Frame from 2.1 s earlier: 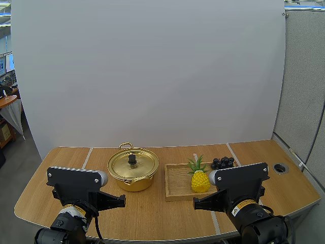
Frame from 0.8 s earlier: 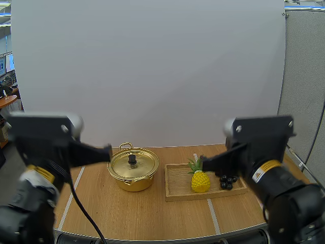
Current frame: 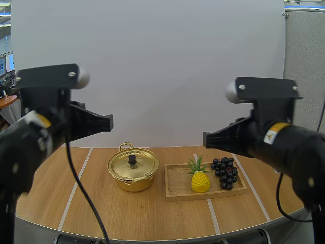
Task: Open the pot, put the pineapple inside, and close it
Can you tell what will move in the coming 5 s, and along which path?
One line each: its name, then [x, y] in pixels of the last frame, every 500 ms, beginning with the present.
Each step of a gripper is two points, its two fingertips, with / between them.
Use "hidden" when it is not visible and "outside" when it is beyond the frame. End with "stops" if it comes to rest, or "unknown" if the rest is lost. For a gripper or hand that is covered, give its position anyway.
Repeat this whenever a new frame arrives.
gold pot lid with black knob: [133, 163] [133, 163] [133, 163] [133, 163] [133, 163] [133, 163] [133, 163] [131, 133] [128, 83] [119, 47] [110, 13]
left gripper: [80, 110]/[84, 110] [100, 125]/[103, 125] [93, 129]/[113, 132] [108, 135]/[125, 140] [123, 142]/[138, 148] [127, 150]/[138, 155] [128, 158]/[136, 161] [127, 131]/[133, 133] [123, 82]/[129, 85] outside outside
right gripper: [231, 128]/[235, 128] [217, 139]/[220, 139] [210, 144]/[229, 144] [209, 148]/[233, 148] [207, 152]/[237, 152] [207, 153]/[238, 153] [207, 153]/[238, 153] [207, 154]/[238, 154] [207, 154]/[238, 154] [205, 149]/[235, 150] [201, 144]/[232, 145]

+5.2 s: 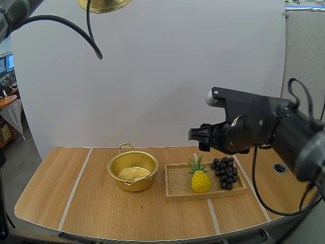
yellow toy pineapple: [200, 176] [200, 176] [200, 176] [200, 176] [200, 176] [200, 176] [199, 175] [190, 169] [155, 153] [134, 149] [133, 159]
right gripper: [200, 141]/[231, 143] [195, 153]/[224, 153] [189, 164]/[217, 163] [186, 173]/[214, 171] [187, 176]/[215, 174] [188, 182]/[214, 180] [188, 187]/[211, 185] [181, 180]/[201, 177] [147, 166]/[167, 162] [127, 162]/[147, 158] [127, 171]/[146, 167]

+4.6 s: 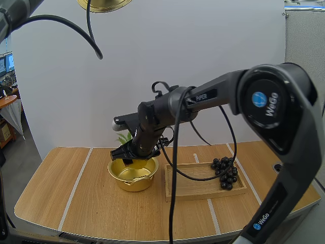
yellow toy pineapple: [134, 152] [133, 161] [133, 166] [134, 168] [134, 171] stops
right gripper: [126, 164]/[146, 160] [127, 172]/[146, 168] [128, 177]/[146, 173] [127, 176]/[149, 171] [127, 168]/[153, 161] [138, 151]/[167, 144] [172, 157]/[205, 150] [186, 181]/[219, 172] [197, 180]/[206, 178] [197, 166]/[201, 165] [197, 163]/[201, 162]

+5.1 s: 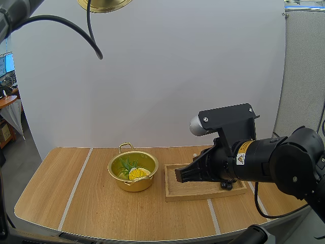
gold pot lid with black knob: [106, 0] [120, 34] [124, 82] [128, 128] [129, 150] [130, 153] [131, 159] [132, 161] stops
left gripper: outside [113, 28]/[122, 31] [119, 78]/[127, 80] [124, 123]/[131, 125] [125, 146]/[132, 149] [126, 150]/[132, 153] [128, 156]/[134, 159] [128, 159]/[135, 161] [128, 158]/[135, 161] [129, 159]/[135, 162] [127, 160]/[137, 164]

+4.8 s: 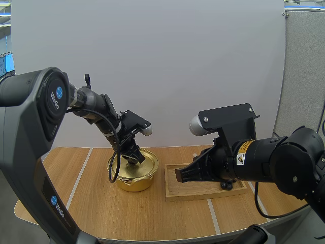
left gripper: [129, 161]/[136, 163] [124, 159]/[140, 166] [113, 115]/[133, 125] [100, 83]/[125, 98] [82, 81]/[116, 103] [72, 104]/[107, 126] [65, 111]/[102, 126] [56, 104]/[94, 112] [56, 106]/[89, 112] [63, 132]/[90, 135] [82, 159]/[93, 160]
right gripper: [197, 163]/[201, 162] [197, 163]/[201, 162] [197, 163]/[201, 162] [197, 163]/[201, 162] [199, 161]/[202, 160] [211, 146]/[214, 146] [232, 124]/[236, 124] [237, 112]/[241, 113] [233, 125]/[236, 125] [226, 152]/[229, 152] [225, 168]/[228, 168]

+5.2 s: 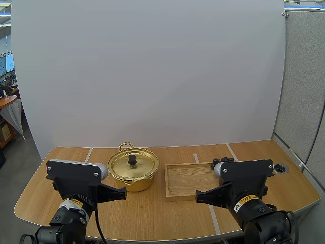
left gripper: [91, 167]/[94, 168] [94, 173]/[97, 173] [95, 177]/[99, 177] [95, 177]/[99, 177] [95, 177]/[98, 177] [94, 177]/[97, 177] [90, 178]/[93, 178] [87, 179]/[90, 179] stops

